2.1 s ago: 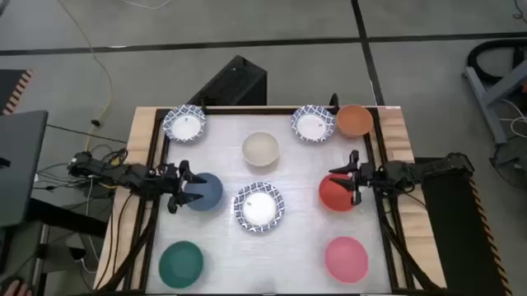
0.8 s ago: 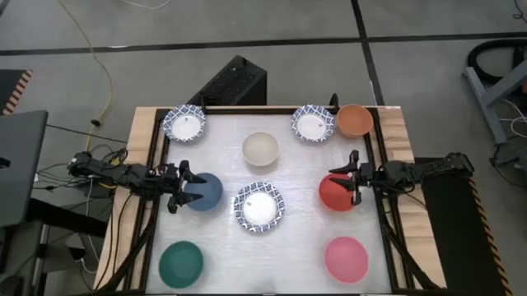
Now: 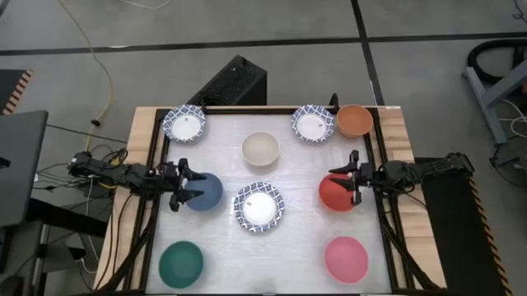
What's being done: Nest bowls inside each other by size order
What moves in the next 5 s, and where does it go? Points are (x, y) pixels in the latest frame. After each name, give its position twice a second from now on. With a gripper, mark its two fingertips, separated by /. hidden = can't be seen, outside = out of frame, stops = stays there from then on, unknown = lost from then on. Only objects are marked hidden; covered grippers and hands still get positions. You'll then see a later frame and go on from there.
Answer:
robot's left gripper: (206, 178)/(204, 192) (206, 175)/(204, 189) (203, 167)/(201, 181) (189, 162)/(188, 176) (191, 148)/(197, 161) (188, 140)/(196, 150) (189, 130)/(196, 141) (192, 133)/(198, 144) (190, 134)/(195, 143) (193, 136)/(195, 140) (195, 137)/(196, 139)

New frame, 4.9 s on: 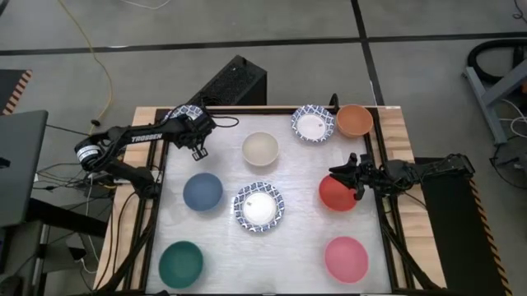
blue patterned paper bowl: (184, 123) (185, 123) (184, 123) (184, 123) (185, 123) (188, 122) (199, 121) (219, 133) (238, 161) (243, 172) (243, 175)
robot's left gripper: (195, 137)/(195, 138) (197, 137)/(200, 147) (191, 133)/(196, 146) (191, 134)/(195, 144) (192, 139)/(193, 140) (194, 136)/(194, 136) (201, 136)/(201, 136) (214, 152)/(214, 152) (224, 176)/(224, 176) (225, 183)/(225, 183) (224, 184)/(224, 184)
robot's right gripper: (328, 175)/(328, 169) (328, 175)/(328, 169) (328, 175)/(328, 169) (328, 175)/(328, 169) (328, 175)/(328, 169) (328, 175)/(328, 169) (328, 175)/(328, 169) (333, 163)/(332, 158) (334, 160)/(334, 153) (313, 150)/(317, 142) (274, 173)/(275, 161)

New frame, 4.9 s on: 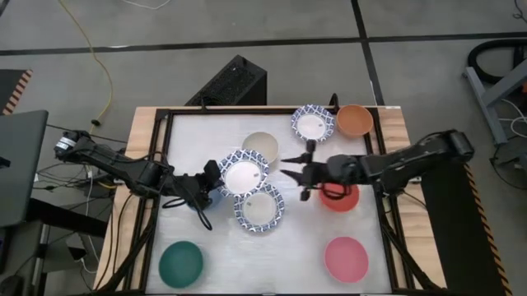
blue patterned paper bowl: (243, 173) (243, 182) (240, 172) (242, 175) (244, 177) (244, 178) (246, 175) (248, 178) (250, 186) (253, 195) (256, 201)
robot's left gripper: (224, 183)/(224, 183) (224, 187)/(224, 187) (221, 181)/(221, 181) (224, 185)/(224, 185) (224, 185)/(224, 185) (224, 185)/(224, 185) (225, 181)/(224, 184) (226, 170)/(222, 177) (222, 168)/(220, 177) (208, 165)/(208, 176) (206, 166)/(205, 178)
robot's right gripper: (280, 171)/(281, 160) (261, 189)/(259, 175) (262, 196)/(260, 182) (259, 199)/(255, 186) (261, 191)/(258, 182) (261, 187)/(260, 185) (261, 186)/(261, 185) (270, 183)/(270, 183) (275, 195)/(275, 194) (272, 205)/(272, 205) (271, 218)/(271, 218)

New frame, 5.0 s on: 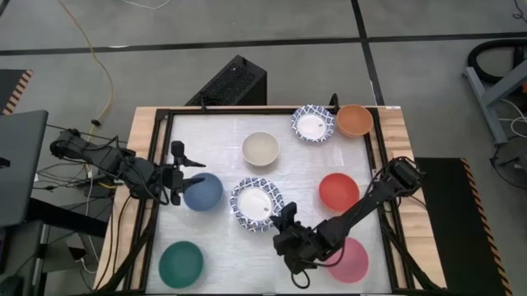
robot's left gripper: (206, 166)/(205, 178) (206, 168)/(205, 180) (206, 169)/(204, 180) (205, 169)/(204, 180) (205, 169)/(203, 180) (205, 169)/(203, 180) (206, 177)/(204, 188) (208, 181)/(206, 192) (198, 188)/(193, 200) (191, 183)/(187, 195) (192, 183)/(187, 195)
robot's right gripper: (271, 218)/(271, 218) (270, 219)/(270, 219) (273, 219)/(273, 219) (273, 218)/(273, 216) (274, 221)/(273, 215) (275, 227)/(274, 217) (275, 210)/(277, 201) (300, 171)/(304, 162) (303, 165)/(306, 155) (308, 154)/(311, 145) (307, 151)/(310, 142)

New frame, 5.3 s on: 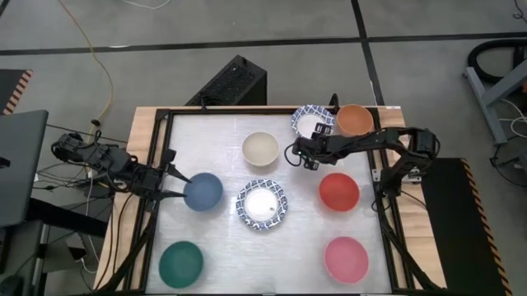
blue patterned paper bowl: (313, 123) (313, 123) (313, 123) (314, 123) (314, 123) (314, 124) (314, 124) (310, 128) (304, 115) (284, 115) (265, 146)
robot's left gripper: (192, 184)/(187, 195) (192, 184)/(187, 196) (192, 184)/(187, 196) (192, 184)/(187, 196) (192, 184)/(187, 196) (192, 184)/(187, 196) (192, 182)/(188, 194) (192, 182)/(188, 194) (193, 175)/(191, 187) stops
robot's right gripper: (311, 145)/(314, 136) (313, 139)/(314, 135) (311, 140)/(311, 140) (301, 140)/(301, 140) (303, 145)/(306, 139) (307, 146)/(311, 135) (310, 143)/(311, 142) (306, 144)/(306, 144) (300, 134)/(300, 133) (286, 125)/(286, 124) (271, 167)/(271, 167)

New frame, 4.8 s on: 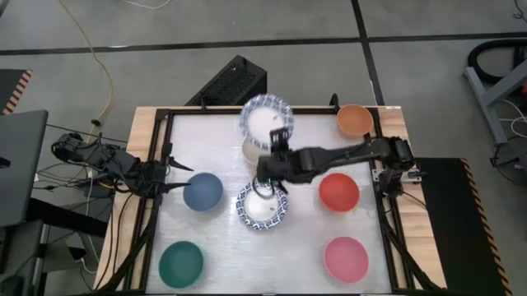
blue patterned paper bowl: (267, 122) (262, 182) (291, 200) (275, 200) (271, 196) (273, 189) (274, 186) (270, 191) (267, 200) stops
robot's right gripper: (273, 142)/(273, 142) (277, 200)/(277, 200) (299, 220)/(299, 220) (292, 213)/(292, 212) (277, 218)/(277, 217) (279, 215)/(279, 214) (288, 202)/(288, 202) (287, 213)/(287, 213) (286, 212)/(286, 212) (283, 213)/(283, 212) (282, 210)/(282, 210)

